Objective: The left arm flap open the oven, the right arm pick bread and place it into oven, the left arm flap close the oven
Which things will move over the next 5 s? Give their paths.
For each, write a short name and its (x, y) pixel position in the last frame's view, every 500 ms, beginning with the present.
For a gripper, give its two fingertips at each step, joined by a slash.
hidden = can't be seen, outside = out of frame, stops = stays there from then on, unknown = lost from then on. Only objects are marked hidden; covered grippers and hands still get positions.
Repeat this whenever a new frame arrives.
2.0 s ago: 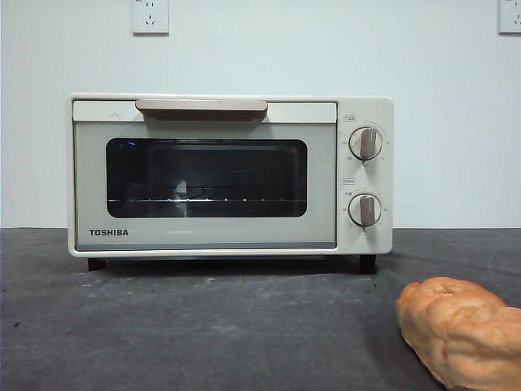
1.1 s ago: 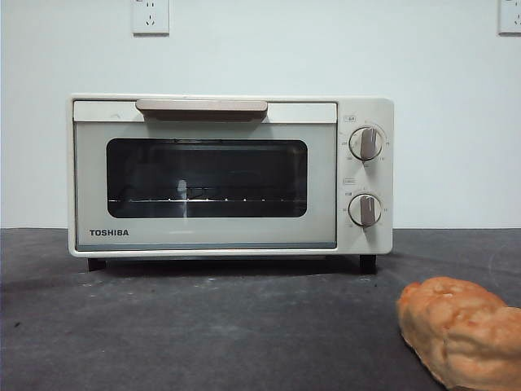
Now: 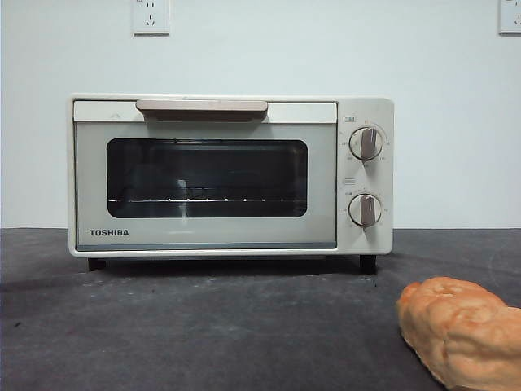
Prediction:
golden bread loaf: (470, 336) (470, 336) (470, 336) (467, 323) (460, 253) (460, 150) (461, 111) (461, 112) (459, 110) (444, 109) (339, 125)
oven door with glass window and brown handle: (205, 174) (205, 174) (205, 174) (205, 174) (205, 174) (205, 174) (205, 174) (201, 176) (194, 248) (192, 269) (192, 270)
left gripper: outside outside outside outside outside (171, 81)/(176, 77) (186, 94)/(191, 92) (205, 118)/(211, 115) (174, 166)/(184, 163) (116, 74)/(123, 71) outside
right gripper: outside (477, 109)/(519, 134) (400, 278)/(490, 290) (399, 321)/(470, 317) (402, 246)/(464, 240) (405, 149)/(467, 141) (409, 113)/(467, 103) (409, 113)/(467, 103) (407, 111)/(464, 101) (385, 109)/(440, 100) (295, 124)/(345, 121)

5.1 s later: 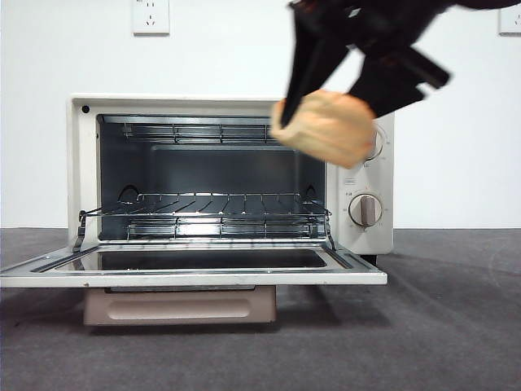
golden bread loaf: (324, 127) (252, 171) (250, 186) stops
oven door with glass window and brown handle: (192, 270) (192, 270) (192, 270) (192, 270) (192, 270) (192, 270) (192, 270) (192, 270) (192, 270) (192, 269) (194, 255)
left gripper: outside outside outside outside outside outside (42, 125)/(49, 118) (32, 160)/(39, 155) (10, 221)/(18, 216) (21, 291)/(28, 287) (39, 290)/(46, 285)
right gripper: (282, 126)/(332, 124) (227, 165)/(272, 168) (228, 177)/(273, 184) (223, 181)/(277, 192) (227, 161)/(284, 174) (247, 78)/(305, 101) (303, 14)/(359, 44) (374, 44)/(430, 71) (401, 37)/(455, 68) stops

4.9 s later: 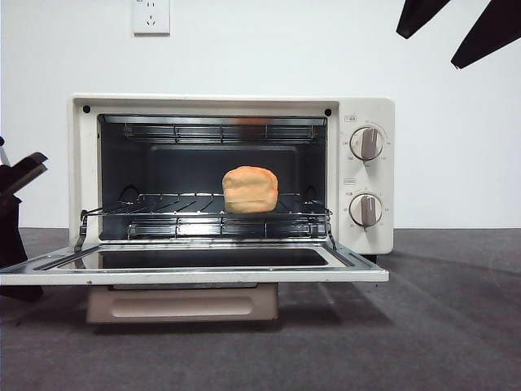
golden bread loaf: (250, 190) (253, 174) (250, 176) (250, 182) stops
oven door with glass window and brown handle: (194, 267) (196, 210) (204, 176) stops
left gripper: (34, 300)/(42, 295) (57, 251)/(63, 245) (79, 197)/(83, 191) (59, 143)/(62, 137) (34, 85)/(38, 80) outside outside outside outside outside outside
right gripper: (403, 37)/(457, 67) (403, 37)/(457, 67) (400, 34)/(455, 66) (389, 25)/(445, 56) (370, 15)/(424, 44) (358, 13)/(405, 40) (347, 4)/(393, 34) (342, 0)/(388, 32) stops

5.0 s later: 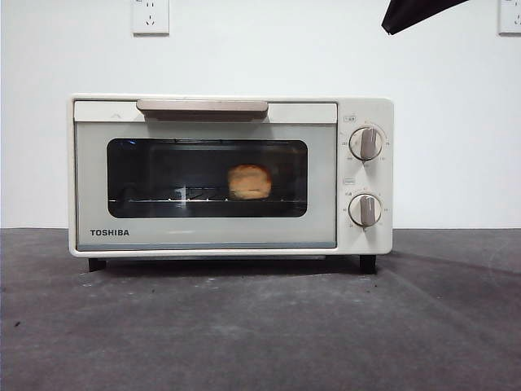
right gripper: (342, 0)/(388, 32) (342, 0)/(388, 32) (342, 0)/(388, 32) (342, 0)/(388, 32) (393, 0)/(440, 2) outside outside outside outside outside outside

